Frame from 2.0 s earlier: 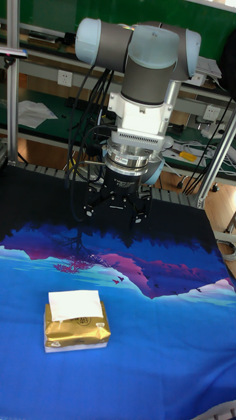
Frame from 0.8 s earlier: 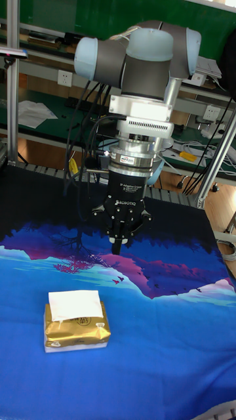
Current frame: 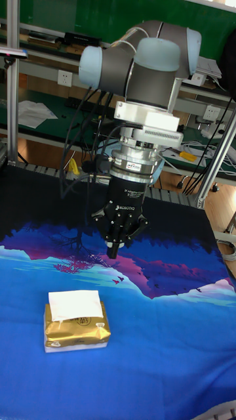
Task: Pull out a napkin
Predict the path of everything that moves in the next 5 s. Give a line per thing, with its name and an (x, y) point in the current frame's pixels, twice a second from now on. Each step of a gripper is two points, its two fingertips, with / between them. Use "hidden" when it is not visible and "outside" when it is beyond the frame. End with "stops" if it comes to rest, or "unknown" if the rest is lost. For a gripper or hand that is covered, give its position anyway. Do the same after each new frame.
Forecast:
black two-finger gripper: (111, 258)/(114, 259) (110, 259)/(113, 259) (114, 254)/(116, 254) (116, 254)/(118, 254) (119, 255)/(121, 254) (120, 258)/(122, 257) (119, 259)/(121, 259) (117, 255)/(119, 255) (117, 257)/(119, 256) (112, 262)/(116, 260) (87, 287)/(99, 280)

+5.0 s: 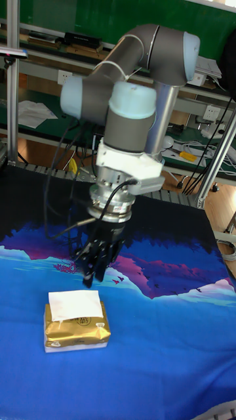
white napkin: (75, 306) (75, 306) (75, 306) (75, 306) (75, 306) (76, 306) (76, 306) (77, 306) (74, 305) (72, 303) (71, 301)
black two-finger gripper: (87, 287)/(99, 280) (73, 306)/(90, 294) (73, 298)/(88, 284) (74, 297)/(85, 284) (73, 302)/(82, 290) (71, 305)/(77, 296) (72, 303)/(73, 302) (73, 303)/(74, 301) (70, 299)/(71, 298) (67, 295)/(69, 293) (69, 290)/(70, 289)

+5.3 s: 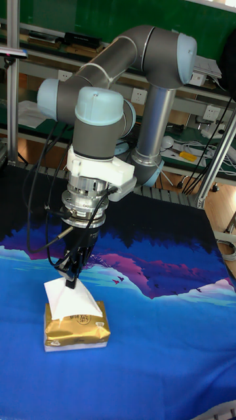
white napkin: (71, 300) (74, 297) (76, 294) (77, 291) (79, 286) (81, 282) (83, 277) (88, 265) (95, 249) (102, 233) (100, 227)
gold tissue pack: (77, 326) (77, 326) (77, 326) (75, 323) (74, 321) (73, 319) (73, 317) stops
black two-finger gripper: (70, 287)/(72, 286) (72, 283)/(74, 282) (74, 280)/(75, 279) (74, 275)/(76, 274) (76, 268)/(78, 267) (78, 260)/(80, 258) (81, 252)/(82, 250) (85, 240)/(86, 238) (90, 225)/(92, 224) (96, 211)/(97, 209) (94, 205)/(95, 203)

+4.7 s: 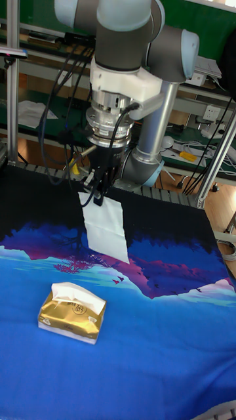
white napkin: (104, 227) (97, 227) (90, 227) (91, 229) (94, 232) (103, 243) (122, 266) (120, 289) (119, 308) (121, 310) (118, 322)
black two-finger gripper: (98, 205)/(99, 203) (91, 205)/(93, 204) (85, 205)/(86, 204) (85, 207)/(87, 206) (87, 209)/(89, 208) (97, 218)/(98, 216) (117, 235)/(119, 234) (113, 258)/(115, 257) (110, 278)/(113, 277) (109, 284)/(111, 283) (104, 288)/(115, 285)

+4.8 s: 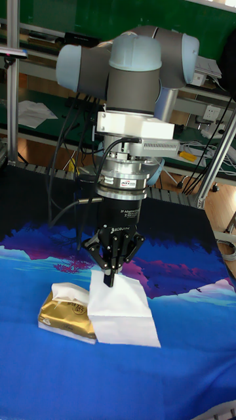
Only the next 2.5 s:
white napkin: (121, 310) (114, 339) (108, 363) stops
black two-finger gripper: (108, 286)/(111, 286) (99, 291)/(120, 284) (91, 295)/(128, 282) (98, 289)/(124, 280) (105, 283)/(119, 279) (112, 277)/(115, 277)

